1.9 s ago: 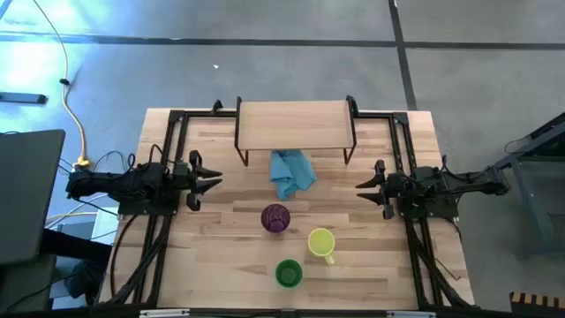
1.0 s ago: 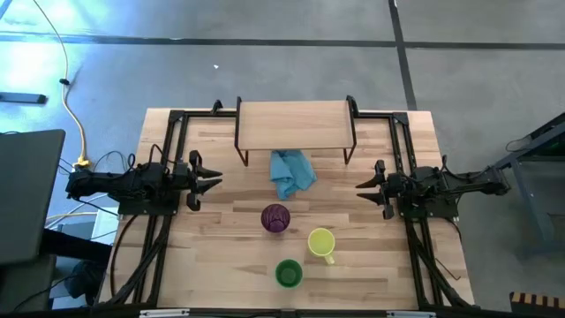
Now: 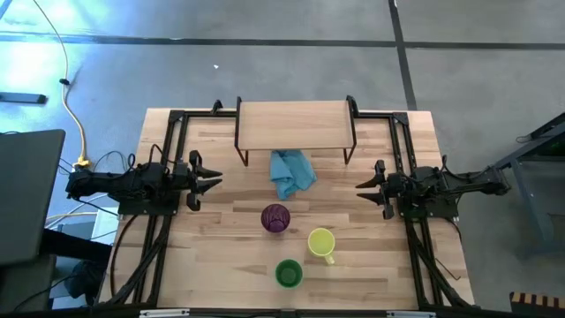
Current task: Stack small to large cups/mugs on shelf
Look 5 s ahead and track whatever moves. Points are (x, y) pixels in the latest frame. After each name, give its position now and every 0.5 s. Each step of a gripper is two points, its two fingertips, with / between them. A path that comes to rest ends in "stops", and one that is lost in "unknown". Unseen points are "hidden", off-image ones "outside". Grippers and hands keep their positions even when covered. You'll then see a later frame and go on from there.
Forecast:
robot's left gripper: (222, 175)/(222, 180) (222, 175)/(222, 180) (222, 175)/(222, 180) (221, 175)/(220, 179) (219, 173)/(217, 175) (221, 184)/(219, 186) (222, 180)/(220, 182) (222, 185)/(221, 187) stops
robot's right gripper: (356, 194)/(355, 188) (356, 194)/(355, 188) (356, 194)/(355, 188) (359, 188)/(357, 183) (364, 174)/(362, 172) (361, 220)/(360, 220) (367, 201)/(363, 195) (349, 187)/(349, 179) (368, 241)/(371, 235) (344, 279)/(347, 275) (331, 272)/(336, 269)

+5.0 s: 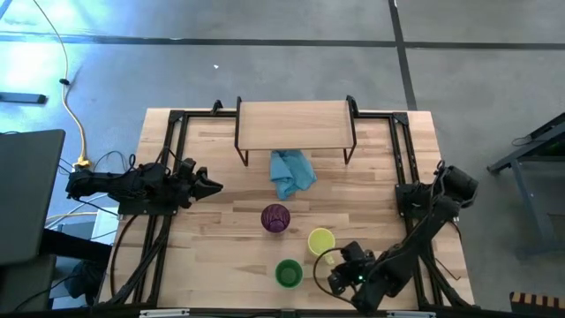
robot's right gripper: (331, 272)/(336, 269) (330, 268)/(334, 264) (338, 257)/(342, 253) (326, 243)/(329, 237) (333, 253)/(342, 247) (322, 270)/(331, 266) (327, 264)/(334, 259) (324, 234)/(330, 226) (320, 231)/(321, 221) stops

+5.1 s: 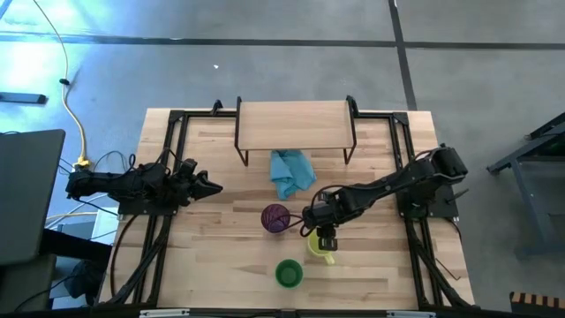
yellow mug: (321, 244) (321, 242) (331, 224) (343, 166) (342, 119) (338, 117) (332, 116) stops
robot's right gripper: (317, 232)/(317, 224) (319, 229)/(319, 228) (328, 212)/(328, 212) (347, 151)/(347, 151) (343, 105)/(343, 105) (338, 103)/(338, 103) (331, 103)/(331, 103) (332, 104)/(332, 104) (331, 105)/(331, 105) stops

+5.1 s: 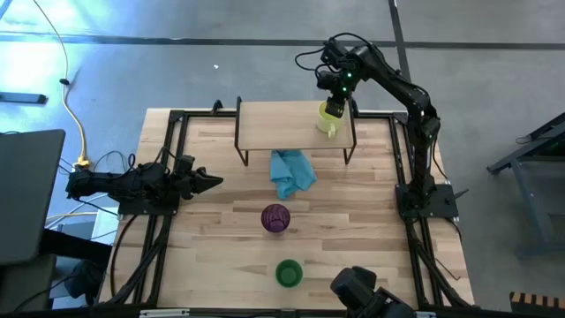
robot's left gripper: (223, 180)/(222, 181) (223, 180)/(222, 181) (223, 180)/(222, 181) (223, 187)/(221, 188) (218, 200)/(216, 201) (209, 219)/(206, 219) (210, 223)/(207, 224) (211, 224)/(208, 225) (211, 224)/(208, 226) stops
robot's right gripper: (329, 110)/(331, 103) (331, 104)/(334, 95) (343, 103)/(346, 93) (362, 143)/(361, 131) (350, 203)/(348, 191) (334, 241)/(334, 230) (314, 249)/(316, 240) (300, 265)/(301, 258) (292, 265)/(295, 257) stops

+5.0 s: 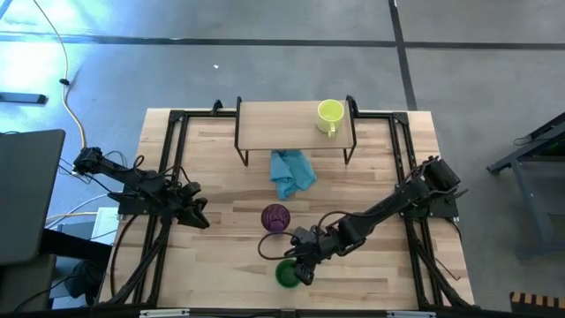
green cup: (289, 273) (296, 247) (303, 221) (309, 190) (307, 137) (308, 115) (305, 107) (301, 101) (297, 105) stops
robot's left gripper: (208, 227)/(205, 228) (208, 227)/(205, 228) (211, 224)/(208, 225) (212, 222)/(210, 223) (214, 220)/(211, 221) (216, 216)/(214, 217) (218, 211)/(216, 213) (219, 207)/(218, 209) (220, 205)/(218, 207) stops
robot's right gripper: (292, 267)/(295, 259) (299, 258)/(299, 257) (316, 231)/(316, 231) (314, 175)/(314, 175) (314, 123)/(314, 123) (317, 106)/(317, 106) (313, 98)/(313, 98) (309, 91)/(309, 91) (304, 95)/(304, 95) stops

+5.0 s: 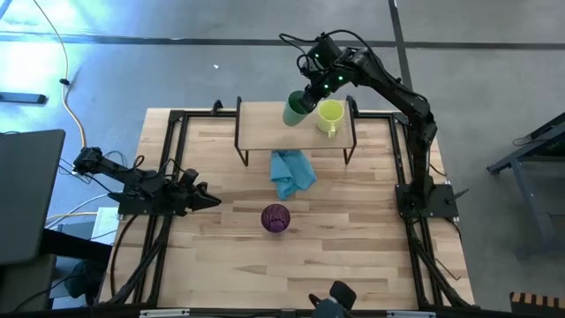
robot's right gripper: (303, 97)/(303, 97) (292, 99)/(292, 99) (300, 102)/(300, 102) (301, 101)/(301, 101) (300, 103)/(300, 103) (299, 105)/(299, 105) (299, 105)/(299, 105) (298, 106)/(300, 104) stops

